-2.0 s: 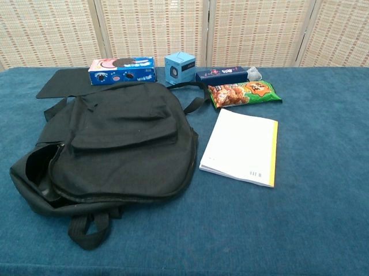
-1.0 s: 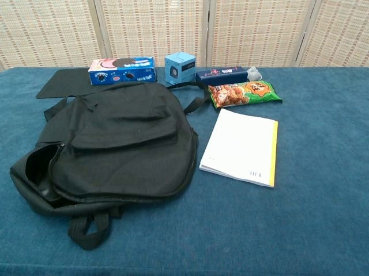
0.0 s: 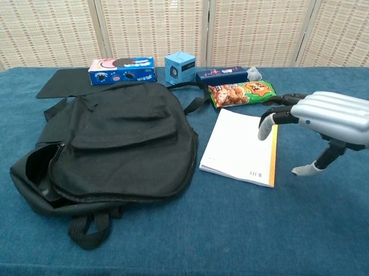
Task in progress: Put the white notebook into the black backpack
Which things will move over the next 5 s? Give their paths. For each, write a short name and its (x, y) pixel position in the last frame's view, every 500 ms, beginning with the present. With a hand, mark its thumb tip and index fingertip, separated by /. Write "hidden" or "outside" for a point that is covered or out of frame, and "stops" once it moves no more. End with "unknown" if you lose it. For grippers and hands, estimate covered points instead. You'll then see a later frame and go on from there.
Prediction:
white notebook with yellow spine: (241, 147) (241, 147) (241, 147) (239, 146) (236, 142) (230, 131) (229, 124) (229, 122) (231, 115) (255, 90) (290, 63)
right robot hand: (293, 171)/(261, 139) (284, 177)/(254, 147) (276, 183)/(247, 155) (269, 183)/(239, 156) (261, 181)/(231, 154) (247, 159)/(226, 147) (238, 144)/(219, 131) (235, 140)/(223, 125) (243, 123)/(241, 116) (275, 82)/(275, 74) (314, 45)/(315, 33)

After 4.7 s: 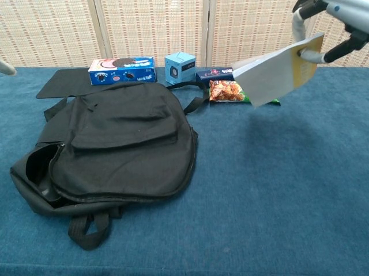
white notebook with yellow spine: (278, 70) (300, 57) (320, 45) (320, 50) (321, 52) (319, 46) (294, 30) (217, 36) (123, 75) (90, 128) (100, 146)
black backpack: (110, 154) (110, 154) (110, 154) (110, 154) (110, 154) (110, 154) (109, 146) (108, 138) stops
left robot hand: (0, 121)/(14, 72) (32, 155)/(65, 108) (64, 188)/(112, 143) (78, 191)/(116, 149) (89, 174)/(106, 152) (90, 143)/(98, 133) (85, 110)/(89, 98) (83, 88)/(84, 74) (88, 82)/(89, 68) (89, 81)/(90, 67) (85, 82)/(86, 68)
right robot hand: (300, 53)/(300, 42) (326, 37)/(327, 25) (350, 23)/(352, 10) (350, 28)/(351, 15) (350, 31)/(352, 17) (351, 23)/(353, 10) (337, 8)/(338, 0) (266, 11)/(264, 2) (166, 46)/(162, 25) (116, 107)/(112, 94) (128, 132)/(127, 124)

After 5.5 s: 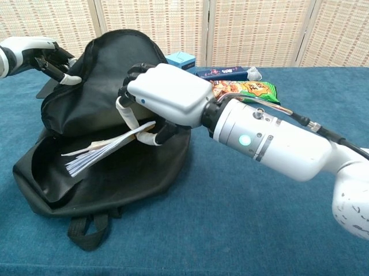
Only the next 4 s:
white notebook with yellow spine: (108, 148) (127, 145) (122, 145) (119, 147) (120, 151) (122, 151) (122, 151) hidden hidden
black backpack: (107, 134) (105, 131) (105, 131) (105, 131) (104, 131) (106, 141) (109, 154) stops
left robot hand: (80, 80)/(81, 67) (75, 76)/(76, 63) (75, 76)/(76, 63) (75, 79)/(76, 65) (67, 81)/(69, 67) (59, 90)/(65, 80) (43, 97)/(52, 88) (23, 89)/(32, 75) outside
right robot hand: (137, 135)/(135, 128) (155, 136)/(152, 129) (146, 142)/(144, 136) (142, 144)/(142, 137) (161, 155)/(124, 113) (220, 137)/(171, 77) (294, 116)/(252, 58) (336, 102)/(302, 57) outside

